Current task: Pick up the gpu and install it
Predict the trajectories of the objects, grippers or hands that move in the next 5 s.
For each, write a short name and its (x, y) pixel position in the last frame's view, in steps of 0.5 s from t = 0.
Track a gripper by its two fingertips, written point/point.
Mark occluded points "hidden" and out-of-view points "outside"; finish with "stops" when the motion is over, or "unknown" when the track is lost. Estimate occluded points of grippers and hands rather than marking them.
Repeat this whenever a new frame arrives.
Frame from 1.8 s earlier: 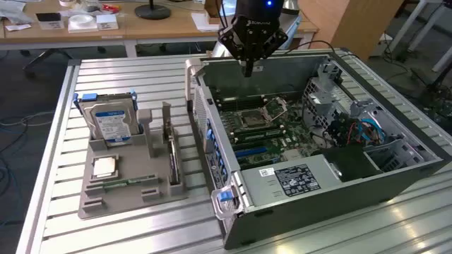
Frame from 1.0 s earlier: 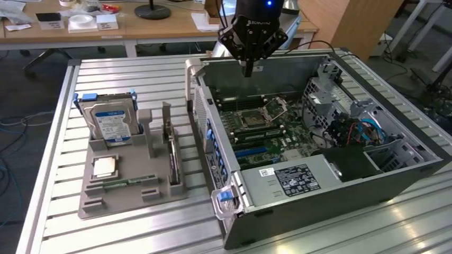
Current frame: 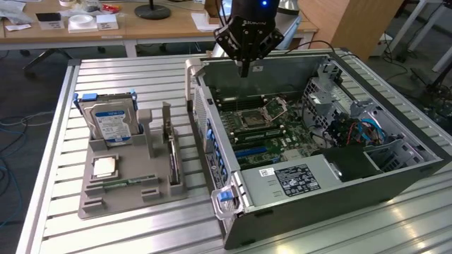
gripper: (242, 75)/(242, 75) (233, 75)/(233, 75) (223, 76)/(223, 76) (213, 76)/(213, 76) (202, 76)/(202, 76) (191, 76)/(191, 76) (181, 76)/(180, 76) (176, 76)/(176, 77) stops

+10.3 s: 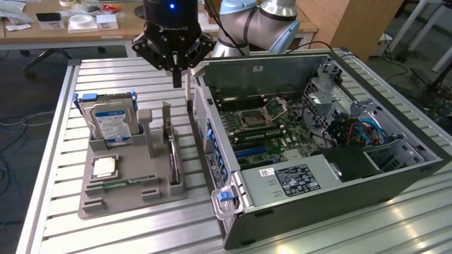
gripper: (178, 85)/(177, 85) (178, 85)/(177, 85) (178, 85)/(177, 85) (178, 87)/(177, 87) (179, 90)/(178, 90) (177, 91)/(177, 91) (173, 92)/(173, 92) (173, 92)/(172, 92) (168, 92)/(168, 92) stops

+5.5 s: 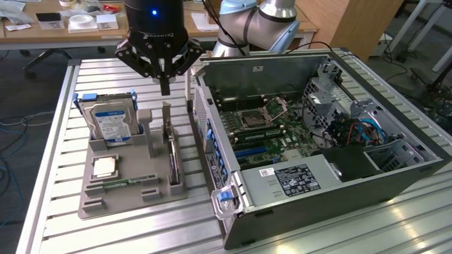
gripper: (166, 93)/(166, 93) (166, 93)/(166, 93) (164, 94)/(163, 94) (160, 94)/(160, 94) (159, 97)/(159, 97) (159, 100)/(158, 100) stops

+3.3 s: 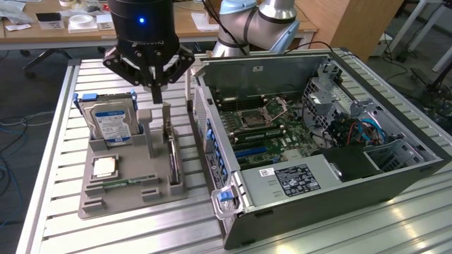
gripper: (158, 101)/(158, 101) (159, 102)/(158, 102) (159, 102)/(158, 102) (159, 102)/(158, 102) (164, 101)/(153, 102) (168, 101)/(149, 102) (168, 102)/(149, 103) (168, 103)/(149, 104) (168, 104)/(149, 106) (168, 107)/(150, 108) (168, 108)/(150, 109)

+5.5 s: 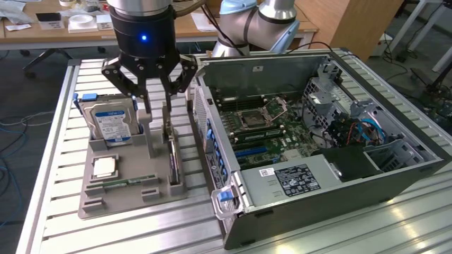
gripper: (169, 109)/(150, 111) (169, 111)/(150, 112) (169, 112)/(151, 114) (169, 113)/(151, 114) (169, 114)/(151, 115) (169, 115)/(151, 117) (169, 117)/(151, 118) (169, 118)/(152, 119) stops

